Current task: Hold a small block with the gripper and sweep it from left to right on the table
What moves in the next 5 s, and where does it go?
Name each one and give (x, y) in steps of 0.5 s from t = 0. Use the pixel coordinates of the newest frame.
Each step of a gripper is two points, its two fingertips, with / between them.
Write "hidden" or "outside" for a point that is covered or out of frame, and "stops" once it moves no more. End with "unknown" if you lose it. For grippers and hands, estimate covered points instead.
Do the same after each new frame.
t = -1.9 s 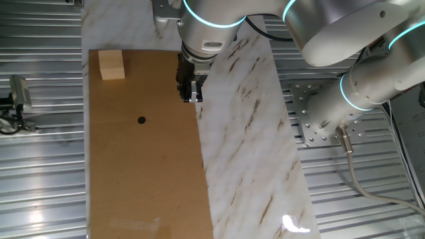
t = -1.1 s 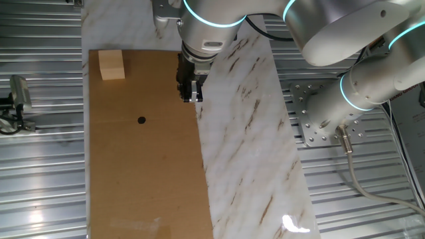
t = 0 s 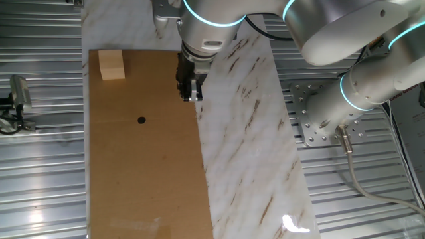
gripper: (184, 95)/(183, 95) (171, 80)/(171, 80) (165, 80)/(165, 80) (160, 82)/(160, 82) (156, 81)/(156, 81) stops

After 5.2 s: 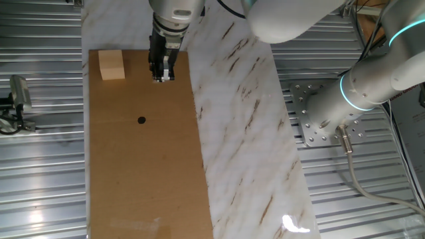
gripper: (156, 80)/(156, 80) (155, 80)/(155, 80) (155, 80)/(155, 80) (154, 81)/(154, 81) (149, 80)/(149, 80) (140, 73)/(140, 73) (136, 69)/(136, 69) (125, 66)/(125, 66) (114, 65)/(114, 65) (107, 66)/(107, 66) (106, 67)/(106, 67)

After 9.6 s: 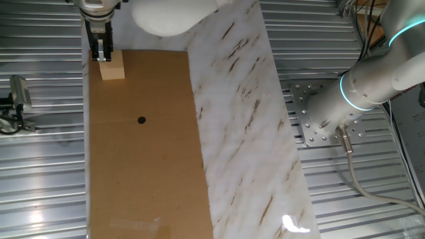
gripper: (106, 59)/(106, 59) (107, 58)/(107, 57) (106, 63)/(106, 51) (107, 69)/(105, 45) (106, 68)/(105, 49) (106, 68)/(105, 49) (106, 68)/(105, 49) (106, 68)/(105, 49) (106, 68)/(105, 50) (107, 72)/(104, 44) (105, 74)/(102, 44)

